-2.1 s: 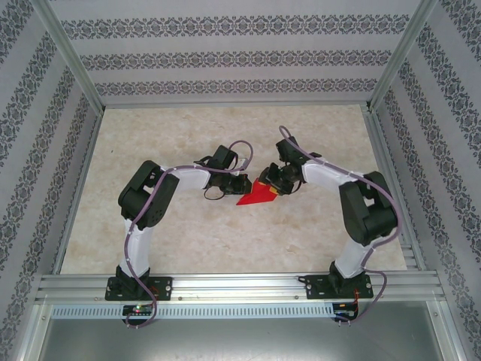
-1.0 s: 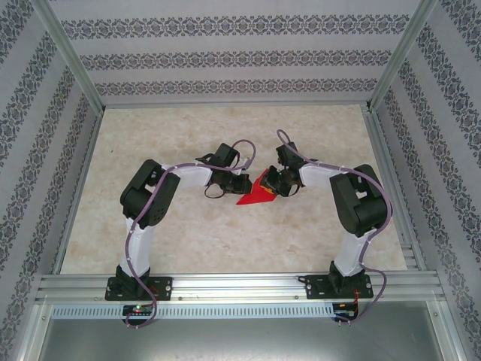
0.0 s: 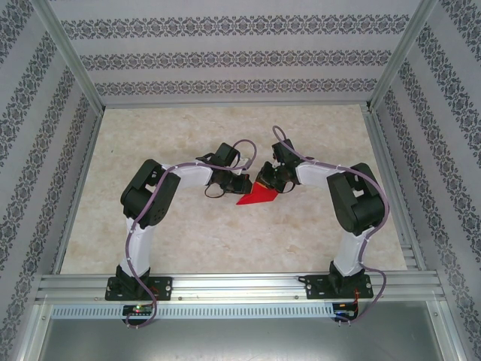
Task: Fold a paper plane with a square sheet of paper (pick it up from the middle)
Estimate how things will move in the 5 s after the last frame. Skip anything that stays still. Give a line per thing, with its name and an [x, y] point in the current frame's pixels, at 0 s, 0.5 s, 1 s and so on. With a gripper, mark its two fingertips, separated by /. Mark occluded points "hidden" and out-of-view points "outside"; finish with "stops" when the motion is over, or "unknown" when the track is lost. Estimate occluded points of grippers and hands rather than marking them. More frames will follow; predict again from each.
robot's left gripper: [250, 192]/[250, 192] [250, 192]/[251, 192] [254, 192]/[255, 192] [253, 193]/[253, 193] [253, 194]/[253, 194] [253, 194]/[253, 194] [253, 194]/[254, 194] [252, 199]/[255, 199] [250, 200]/[252, 200] [248, 200]/[251, 200] [246, 203]/[248, 203]
robot's right gripper: [257, 182]/[258, 183] [261, 186]/[262, 186] [262, 185]/[262, 186] [265, 184]/[265, 185] [284, 176]/[284, 177] [266, 181]/[267, 181] [260, 188]/[260, 189] stops

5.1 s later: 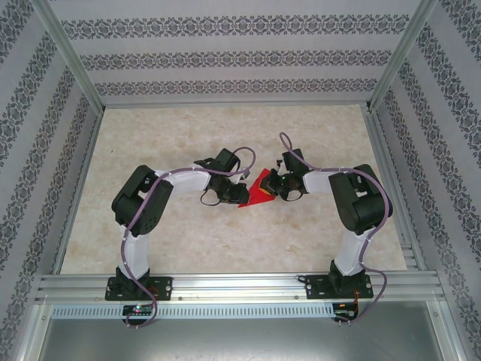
red folded paper: [262, 190] [262, 190] [260, 185] [257, 182] [257, 182] [257, 182] [257, 182] [257, 181] stops
robot's left gripper: [245, 203]/[247, 203] [243, 204]/[244, 204] [241, 203]/[242, 202] [244, 193]/[245, 193] [241, 196]/[241, 196] stops
robot's right gripper: [260, 188]/[260, 189] [260, 188]/[260, 189] [257, 185]/[257, 185] [255, 182]/[255, 182] [255, 181]/[256, 181] [244, 186]/[244, 187] [245, 190]/[245, 190] [255, 183]/[255, 183] [270, 172]/[270, 172] [276, 165]/[277, 165] [258, 168]/[259, 168]

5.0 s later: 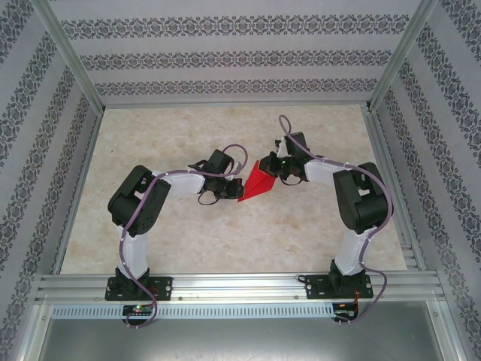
red folded paper: [260, 179] [259, 180] [259, 180] [259, 180] [259, 180] [258, 180] [258, 180] [258, 180] [252, 186] stops
robot's right gripper: [259, 168]/[259, 168] [263, 174]/[264, 175] [273, 167]/[273, 168] [285, 159]/[286, 160] [253, 176]/[254, 176] [249, 184]/[249, 185] [249, 185]/[249, 185] [249, 185]/[250, 186] [243, 192]/[244, 192] [243, 192]/[243, 192] [255, 178]/[255, 178]

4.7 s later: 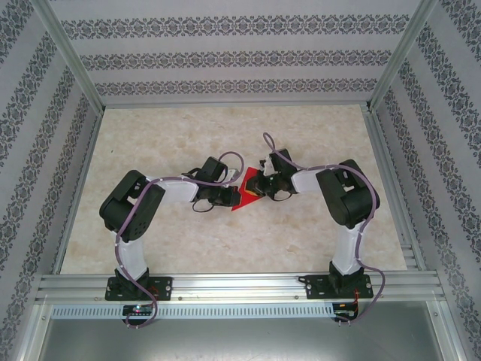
red folded paper: [250, 187] [252, 187] [252, 187] [251, 187] [250, 187] [249, 184] [244, 173] [238, 158] [233, 159] [216, 162] [205, 165]
robot's left gripper: [239, 202]/[239, 202] [238, 202]/[238, 202] [238, 202]/[238, 202] [232, 186]/[240, 186] [215, 182]/[233, 181] [204, 185]/[227, 182] [208, 184]/[225, 174] [226, 168]/[232, 157] [230, 162]/[231, 158] [222, 160]/[223, 159] [204, 162]/[206, 162]
robot's right gripper: [245, 189]/[246, 190] [265, 170]/[266, 170] [272, 164]/[274, 165] [261, 174]/[268, 179] [255, 175]/[262, 181] [248, 178]/[250, 180] [244, 163]/[244, 163] [238, 150]/[239, 150] [236, 151]/[236, 152] [250, 144]/[260, 152] [272, 161]/[291, 169]

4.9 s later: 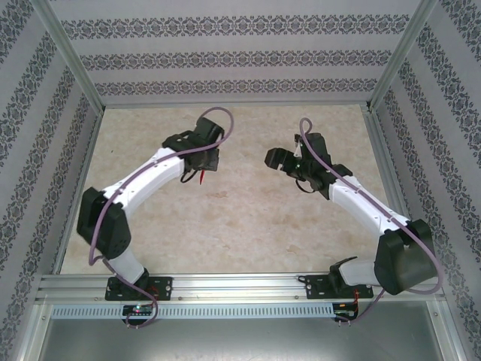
red folded paper: [203, 165] [214, 168] [225, 172] [227, 173] [229, 174] [240, 177] [246, 180] [242, 179] [238, 179] stops
robot's left gripper: [205, 161]/[206, 161] [217, 174]/[222, 175] [219, 167]/[232, 165] [174, 177]/[194, 167] [170, 177]/[191, 165] [174, 176]/[194, 164] [185, 178]/[204, 165] [197, 182]/[215, 170] [197, 180]/[216, 168] [202, 184]/[220, 172] [212, 189]/[228, 177]
robot's right gripper: [268, 158]/[287, 166] [282, 167]/[301, 177] [269, 174]/[286, 181] [217, 178]/[228, 180] [213, 190]/[224, 191] [239, 197]/[249, 196] [237, 181]/[249, 182] [242, 185]/[253, 188] [236, 188]/[245, 187] [240, 184]/[248, 185] [242, 185]/[250, 187]

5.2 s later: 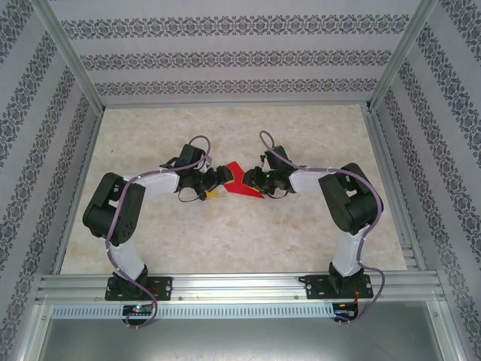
red folded paper: [239, 181] [239, 181] [239, 181] [239, 180] [239, 180] [238, 176] [237, 174] [237, 174] [232, 179] [228, 184] [224, 189]
robot's left gripper: [217, 193]/[232, 181] [225, 193]/[237, 183] [227, 191]/[239, 180] [229, 191]/[239, 182] [235, 186]/[238, 183] [235, 185]/[235, 185] [234, 183]/[234, 183] [234, 183]/[234, 183] [233, 185]/[234, 183] [213, 176]/[220, 168] [215, 185]/[220, 180]
robot's right gripper: [243, 183]/[250, 187] [244, 181]/[250, 186] [244, 182]/[250, 186] [244, 181]/[250, 186] [242, 179]/[250, 185] [245, 183]/[258, 181] [242, 193]/[254, 184] [238, 195]/[247, 186] [240, 189]/[243, 186] [238, 192]/[238, 192] [231, 197]/[231, 197]

